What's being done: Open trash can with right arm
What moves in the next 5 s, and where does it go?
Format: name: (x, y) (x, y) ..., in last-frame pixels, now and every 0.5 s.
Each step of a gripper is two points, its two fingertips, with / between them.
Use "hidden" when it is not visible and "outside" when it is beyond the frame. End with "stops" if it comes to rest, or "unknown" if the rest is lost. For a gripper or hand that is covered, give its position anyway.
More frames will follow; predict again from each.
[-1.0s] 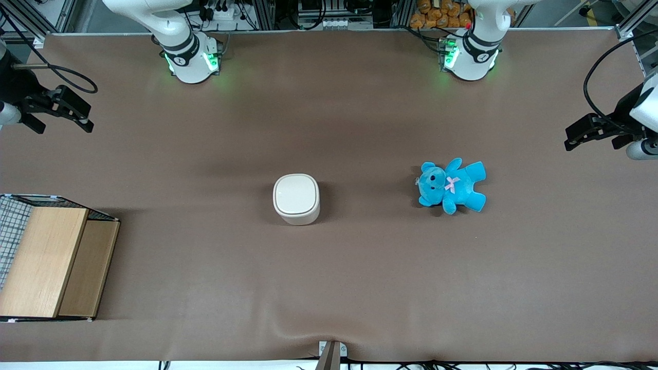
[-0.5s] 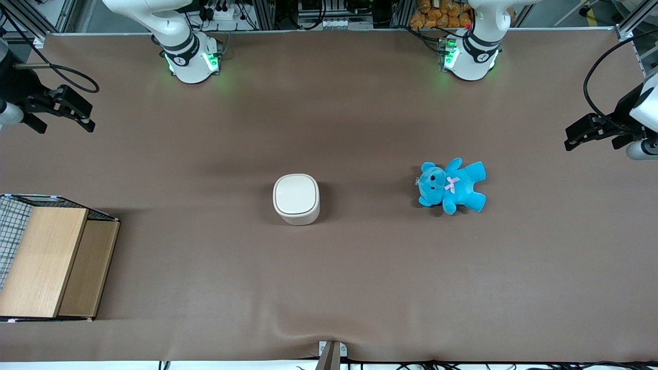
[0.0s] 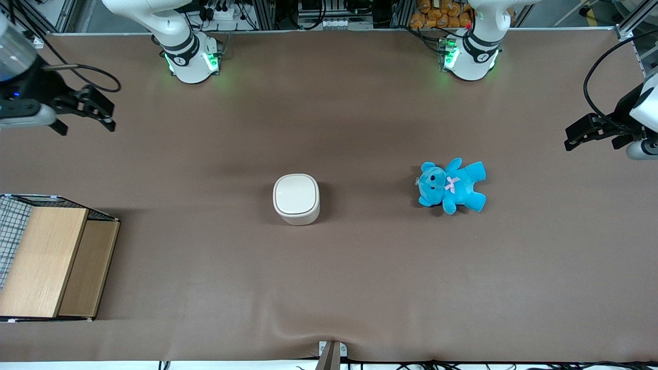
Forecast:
gripper: (68, 132)/(112, 128) (152, 145)/(190, 141) (218, 167)/(237, 164) (271, 176)/(276, 176) (288, 183)/(291, 183) (280, 190)/(284, 190) (274, 199)/(277, 199) stops

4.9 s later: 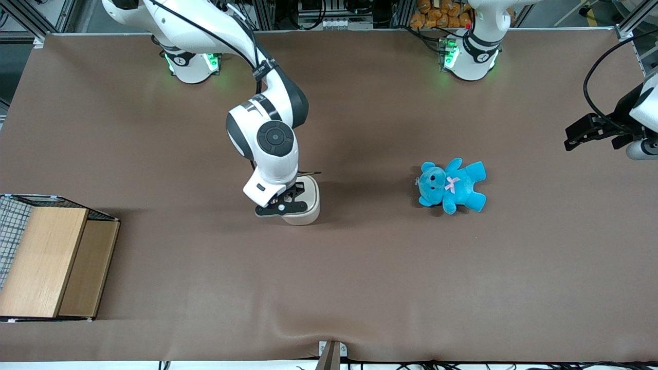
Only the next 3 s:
gripper: (279, 201)/(282, 200) (267, 195)/(278, 194) (223, 194)/(260, 194) (151, 175)/(193, 176) (81, 157)/(126, 157) (27, 141)/(72, 140) (10, 119)/(55, 117)

